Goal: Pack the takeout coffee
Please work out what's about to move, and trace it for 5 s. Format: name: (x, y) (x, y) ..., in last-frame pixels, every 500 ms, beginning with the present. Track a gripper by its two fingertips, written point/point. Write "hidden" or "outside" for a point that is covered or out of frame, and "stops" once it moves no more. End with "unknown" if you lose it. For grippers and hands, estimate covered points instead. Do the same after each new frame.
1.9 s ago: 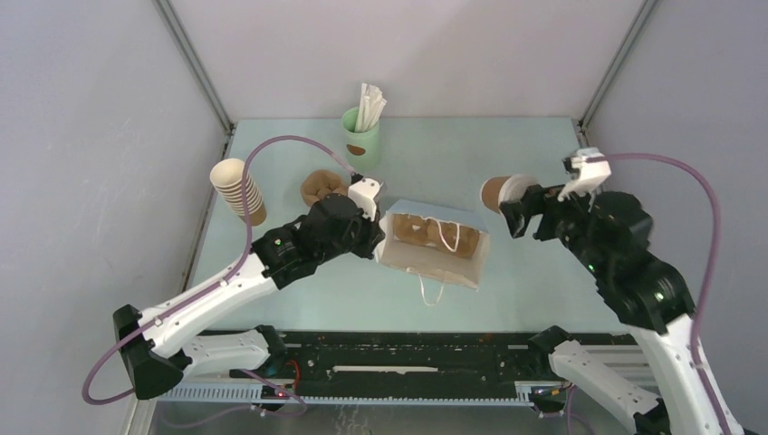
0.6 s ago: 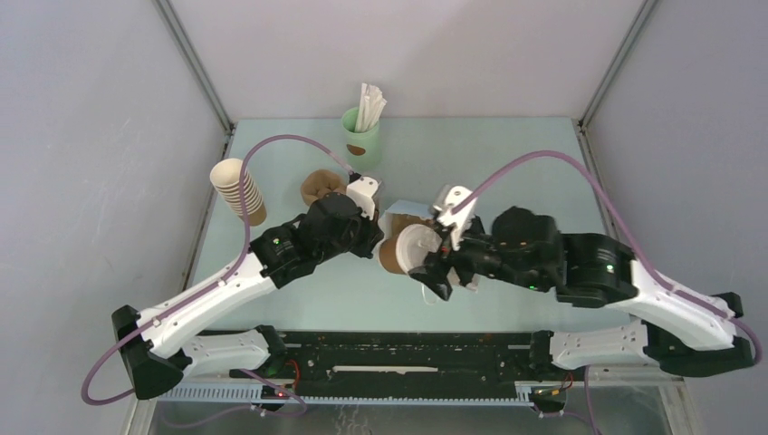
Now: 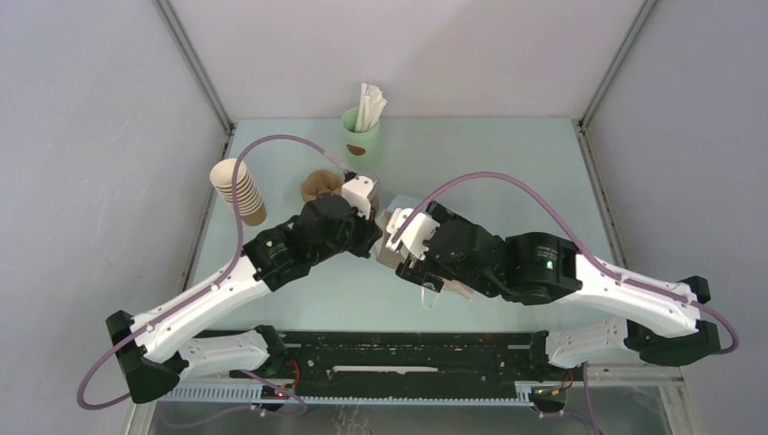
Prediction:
brown coffee cup with white lid: (404, 243) hidden hidden (424, 249) (425, 246) (424, 238) hidden hidden hidden hidden hidden
robot's right gripper: (416, 262)/(434, 224) (410, 267)/(423, 230) (404, 270)/(421, 234) (402, 273)/(428, 241) (426, 265)/(457, 240) (417, 254)/(450, 235) (410, 253)/(437, 228) (408, 260)/(427, 230) (417, 260)/(439, 229) (418, 263)/(433, 231) (429, 265)/(439, 233)

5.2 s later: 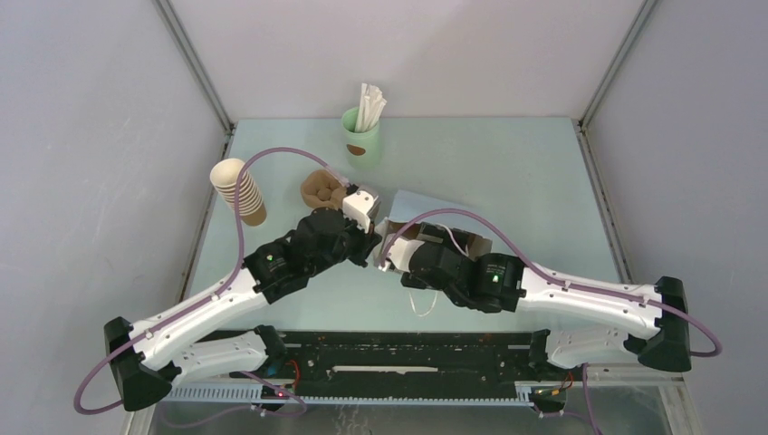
robot's left gripper: (381, 236)/(381, 236) (380, 237)/(380, 237) (382, 241)/(382, 241) (381, 246)/(381, 246) (381, 246)/(381, 246) (381, 246)/(381, 246) (382, 246)/(382, 246) (382, 246)/(382, 246) (386, 250)/(386, 250) stops
robot's right gripper: (432, 262)/(444, 230) (434, 265)/(443, 233) (436, 269)/(440, 236) (436, 270)/(438, 237) (437, 268)/(437, 235) (443, 264)/(444, 231) (445, 260)/(446, 229) (443, 254)/(445, 223) (446, 254)/(448, 223) stops

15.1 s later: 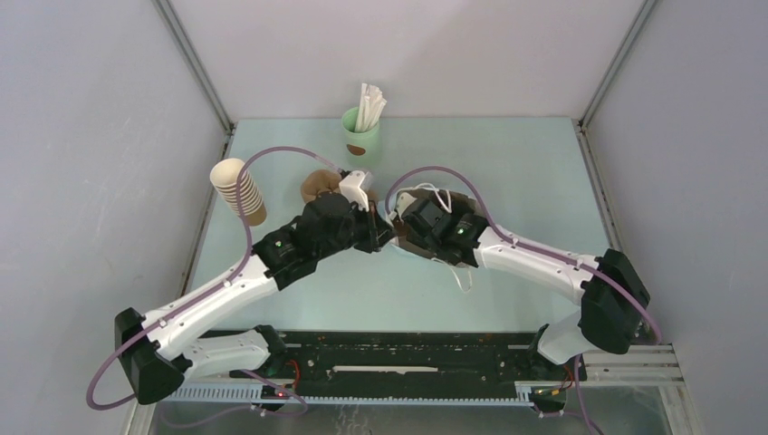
robot's left gripper: (397, 231)/(397, 231) (401, 234)/(401, 234) (394, 229)/(394, 229) (390, 227)/(390, 227) (387, 228)/(391, 226) (376, 230)/(393, 223) (365, 224)/(388, 220) (334, 205)/(363, 206) (324, 156)/(360, 155) (349, 104)/(374, 101) (362, 108)/(375, 106)
robot's right gripper: (446, 235)/(461, 209) (451, 252)/(467, 224) (444, 260)/(460, 231) (435, 256)/(452, 224) (437, 253)/(455, 221) (441, 246)/(462, 214) (441, 220)/(467, 188) (459, 182)/(498, 157) (532, 199)/(580, 187) (541, 219)/(587, 208) (535, 224)/(580, 212)

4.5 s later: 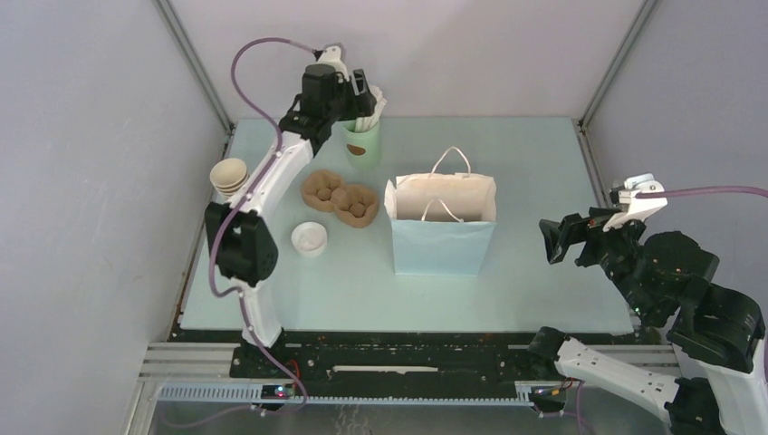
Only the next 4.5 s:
white wrapped straw: (362, 114) (362, 114) (362, 114) (362, 113) (343, 84) (351, 108) (392, 161) (413, 189) (425, 210) (454, 224)
robot's left gripper: (351, 103)/(375, 100) (362, 107)/(375, 106) (361, 97)/(369, 95) (367, 96)/(367, 96) (350, 59)/(350, 59) (319, 54)/(319, 54) (388, 128)/(388, 128) (410, 153)/(410, 153) (401, 175)/(413, 177) (335, 146)/(367, 158)
robot's right gripper: (541, 219)/(588, 208) (535, 224)/(580, 212) (528, 225)/(572, 212) (521, 226)/(565, 212) (521, 227)/(564, 213) (524, 229)/(566, 213) (531, 229)/(573, 214) (535, 230)/(577, 217) (533, 230)/(574, 217) (543, 222)/(586, 210)

